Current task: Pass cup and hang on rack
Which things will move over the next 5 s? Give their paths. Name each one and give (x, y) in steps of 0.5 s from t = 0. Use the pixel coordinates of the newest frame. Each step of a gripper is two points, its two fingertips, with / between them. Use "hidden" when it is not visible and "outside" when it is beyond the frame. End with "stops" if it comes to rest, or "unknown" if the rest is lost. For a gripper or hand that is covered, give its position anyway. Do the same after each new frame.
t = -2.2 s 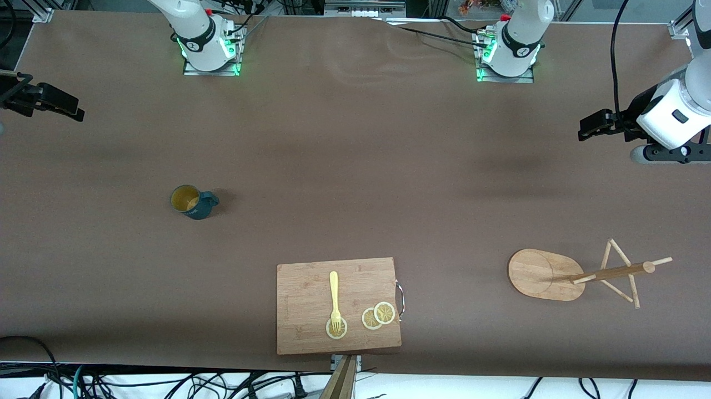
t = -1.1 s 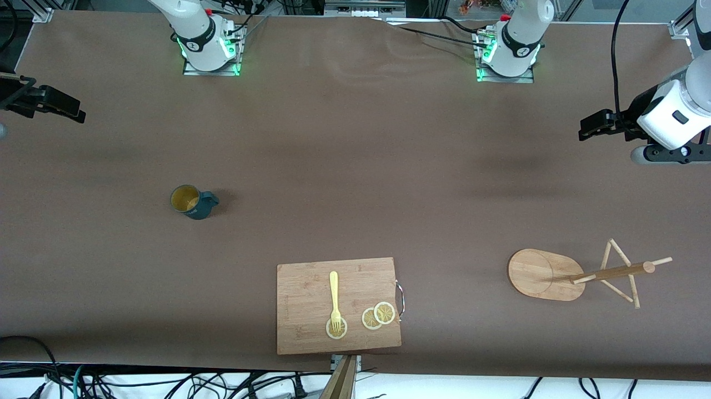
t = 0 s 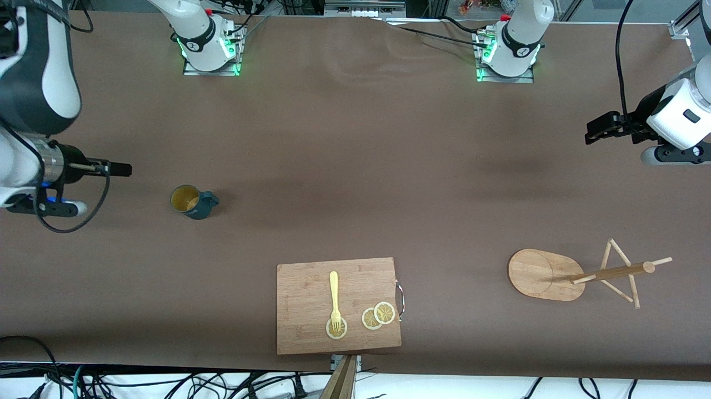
teal cup with yellow interior: (193, 202) (193, 202) (193, 202) (193, 202) (193, 202) (199, 205) (216, 207) (288, 199) (361, 191) (389, 177) (388, 177)
robot's left gripper: (588, 139)/(630, 138) (588, 139)/(631, 138) (586, 139)/(629, 138) (585, 138)/(628, 138) (584, 137)/(627, 137) (584, 137)/(627, 136) (584, 136)/(626, 136) (584, 135)/(626, 135) (591, 116)/(633, 115) (560, 92)/(598, 92) (541, 108)/(577, 108)
robot's right gripper: (89, 166)/(128, 170) (127, 188)/(160, 191) (144, 194)/(175, 196) (150, 199)/(180, 200) (161, 200)/(178, 200) (170, 203)/(171, 203) (190, 207)/(191, 207) (274, 197)/(275, 197) (342, 187)/(343, 187) (374, 169)/(376, 169) (373, 170)/(377, 171)

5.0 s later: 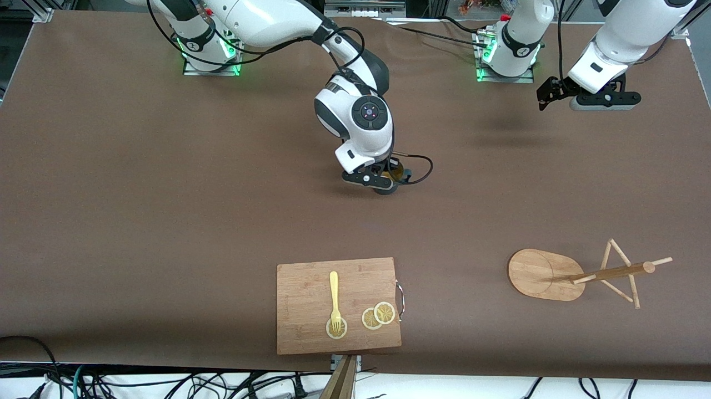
teal cup with yellow interior: (388, 177) (388, 177) (388, 177) (388, 177) (388, 177) (388, 177) (388, 177) (388, 177) (387, 178) (385, 179) (438, 177)
robot's left gripper: (542, 107)/(577, 107) (544, 123)/(578, 123) (548, 145)/(572, 157) (533, 153)/(549, 175) (496, 150)/(505, 176) (453, 154)/(456, 182) (421, 161)/(424, 190) (406, 163)/(409, 191) (394, 167)/(397, 192) (392, 177)/(392, 184) (422, 184)/(424, 191)
robot's right gripper: (374, 171)/(376, 171) (361, 170)/(385, 175) (302, 177)/(338, 181) (223, 189)/(264, 188) (114, 184)/(162, 178) (39, 156)/(89, 155) (1, 116)/(51, 119) (10, 117)/(59, 116) (16, 121)/(64, 120) (24, 123)/(72, 121) (24, 123)/(73, 121)

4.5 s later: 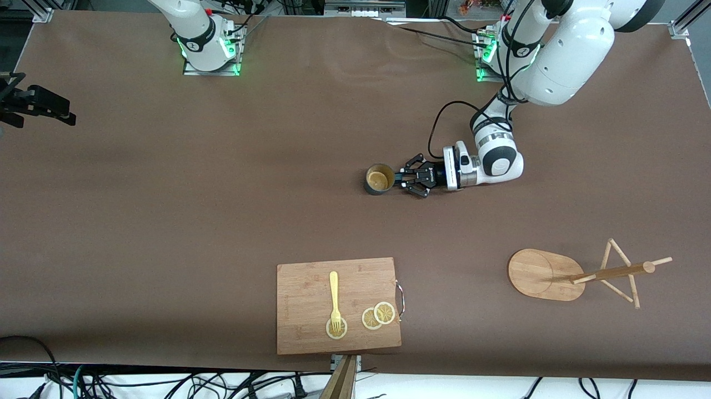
teal cup with yellow interior: (381, 180) (434, 178) (487, 176) (537, 177) (582, 189) (604, 202) (605, 216) (609, 231) (612, 241) stops
robot's left gripper: (391, 177)/(392, 184) (419, 184)/(420, 191) (480, 179)/(482, 186) (553, 163)/(552, 169) (603, 174)/(600, 178) (620, 193)/(615, 195) (618, 204)/(612, 205) (625, 221)/(618, 221) (627, 231)/(619, 229) (629, 233)/(621, 231) (652, 229)/(623, 225)

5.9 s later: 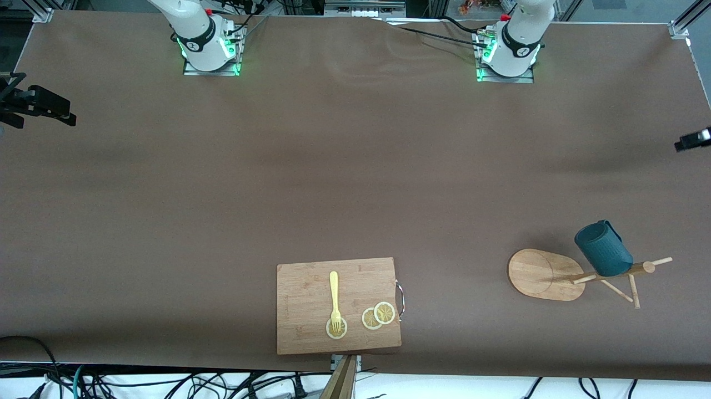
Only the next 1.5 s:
robot's left gripper: (680, 142)/(674, 147) (651, 104)/(673, 110) (588, 99)/(629, 97) (603, 134)/(648, 129)

